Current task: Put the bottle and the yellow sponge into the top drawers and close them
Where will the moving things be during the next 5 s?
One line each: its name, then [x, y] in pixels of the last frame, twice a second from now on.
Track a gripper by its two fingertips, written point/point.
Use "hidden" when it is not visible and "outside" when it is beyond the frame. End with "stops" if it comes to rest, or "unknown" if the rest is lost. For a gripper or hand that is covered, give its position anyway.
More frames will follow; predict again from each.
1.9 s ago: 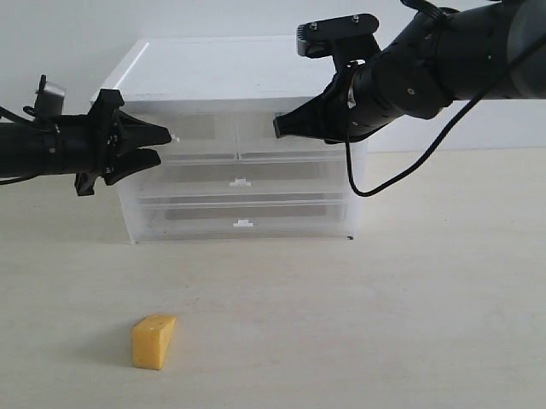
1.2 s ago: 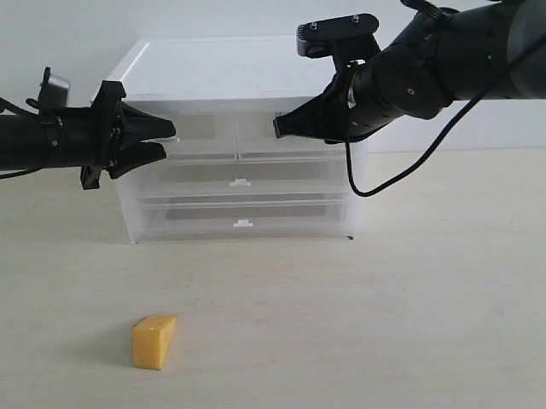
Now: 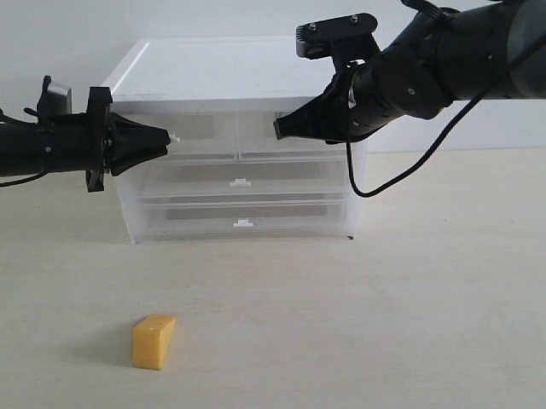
small clear plastic drawer: [180, 134] [180, 134] [180, 134] [180, 134] [177, 137] [172, 141] [169, 144] [170, 144] [171, 144] [165, 142] [165, 142]
white plastic drawer cabinet: [235, 138] [235, 138] [235, 138] [235, 138] [234, 140] [232, 142] [230, 143] [231, 144] [231, 144] [223, 141] [223, 141]
robot's left gripper: [167, 146]/[169, 137] [166, 145]/[169, 136] [168, 144]/[169, 140] [169, 143]/[170, 139] [168, 146]/[168, 143] [160, 155]/[161, 151] [160, 158]/[161, 155] [161, 159]/[162, 155] [161, 159]/[162, 155] [156, 156]/[157, 153] [156, 157]/[157, 153]
robot's right gripper: [324, 130]/[324, 130] [324, 130]/[324, 130] [324, 130]/[324, 130] [324, 130]/[324, 130] [324, 129]/[324, 129] [323, 129]/[323, 129] [319, 132]/[319, 132] [296, 123]/[296, 123] [252, 134]/[252, 134] [236, 126]/[236, 126] [238, 124]/[238, 124]

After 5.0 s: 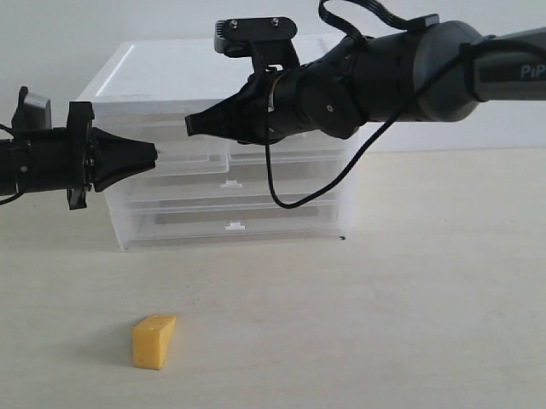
small clear plastic drawer: [165, 142] [159, 148] [154, 156] [150, 164] [149, 171] [143, 172] [139, 171] [134, 174] stops
robot's left gripper: [156, 157]/[157, 153] [152, 164]/[153, 161] [147, 176]/[148, 173] [147, 193]/[148, 190] [149, 209]/[150, 206] [139, 210]/[140, 207] [132, 208]/[139, 189] [123, 218]/[133, 198] [124, 250]/[136, 235] [110, 281]/[128, 271] [125, 317]/[147, 313]
robot's right gripper: [238, 124]/[238, 124] [237, 126]/[237, 126] [237, 125]/[237, 125] [238, 126]/[238, 126] [237, 127]/[237, 127] [237, 126]/[237, 126] [238, 126]/[238, 126] [241, 130]/[241, 130] [242, 130]/[242, 130] [260, 125]/[260, 125] [280, 115]/[280, 115]

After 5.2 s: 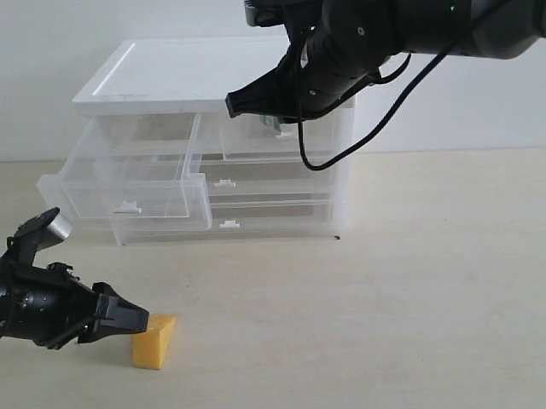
yellow sponge wedge: [154, 342] [154, 342] [154, 342] [154, 342] [154, 342] [154, 342] [154, 342] [154, 341] [153, 335] [147, 319] [142, 303]
robot's left gripper: [120, 322]/[146, 320] [116, 326]/[149, 329] [119, 325]/[155, 329] [121, 326]/[157, 330] [122, 329]/[158, 333] [127, 338]/[163, 342] [132, 337]/[167, 341] [137, 340]/[172, 343] [149, 341]/[179, 346] [124, 346]/[151, 352] [129, 307]/[153, 317]
robot's right gripper: [285, 116]/[285, 116] [302, 121]/[302, 121] [318, 135]/[318, 135] stops

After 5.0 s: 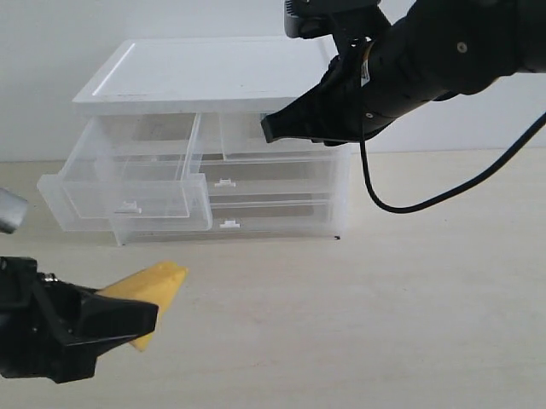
yellow sponge wedge: [142, 303] [114, 174] [111, 92] [124, 115] [138, 137] [150, 162] [156, 190] [156, 190] [156, 190] [158, 180] [162, 163]
small clear plastic drawer: [131, 176] [131, 176] [131, 176] [131, 176] [131, 176] [131, 176] [131, 177] [131, 177] [131, 177] [134, 170] [141, 158]
robot's left gripper: [129, 307]/[153, 317] [92, 148]/[119, 153] [95, 93]/[125, 93] [121, 125]/[147, 124] [133, 153]/[158, 153] [132, 153]/[160, 153] [111, 98]/[149, 95] [86, 228]/[125, 227] [89, 231]/[129, 228] [98, 193]/[138, 189] [110, 159]/[149, 154]

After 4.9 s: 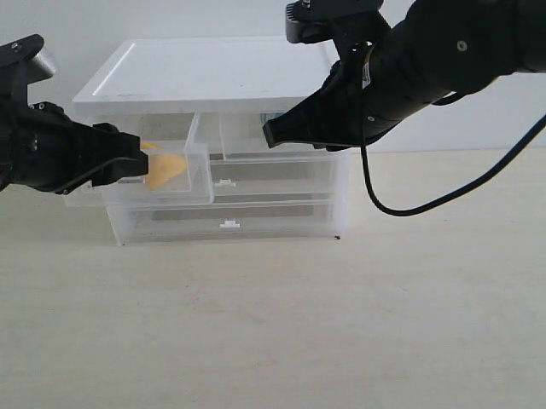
yellow sponge wedge: [161, 165] [166, 152] [172, 139] [175, 133] stops
small clear plastic drawer: [140, 160] [146, 151] [153, 141] [158, 135] stops
robot's left gripper: [107, 165]/[147, 160] [125, 148]/[163, 143] [134, 136]/[171, 132] [146, 123]/[181, 120] [172, 149]/[175, 149] [130, 169]/[133, 169] [77, 229]/[80, 230] [55, 307]/[58, 309] [67, 321]/[69, 323] outside outside
robot's right gripper: [318, 138]/[318, 138] [318, 138]/[318, 138] [318, 138]/[318, 138] [317, 136]/[317, 136] [316, 136]/[316, 136] [320, 156]/[320, 156] [353, 140]/[353, 140] [442, 185]/[442, 185] [458, 198]/[458, 198] stops

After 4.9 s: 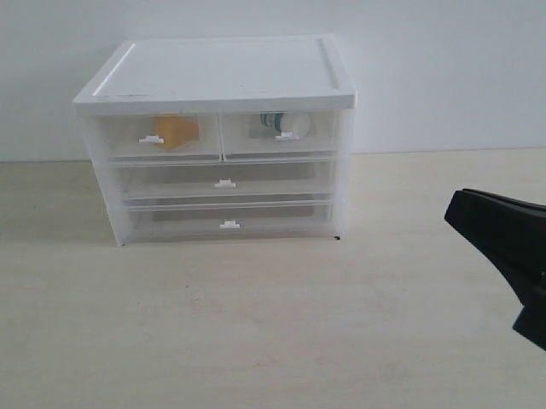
robot's right gripper: [459, 199]/[459, 199] [459, 199]/[459, 199] [459, 198]/[459, 198] [459, 198]/[459, 198] [459, 198]/[459, 198] [482, 229]/[482, 229] outside outside outside outside outside

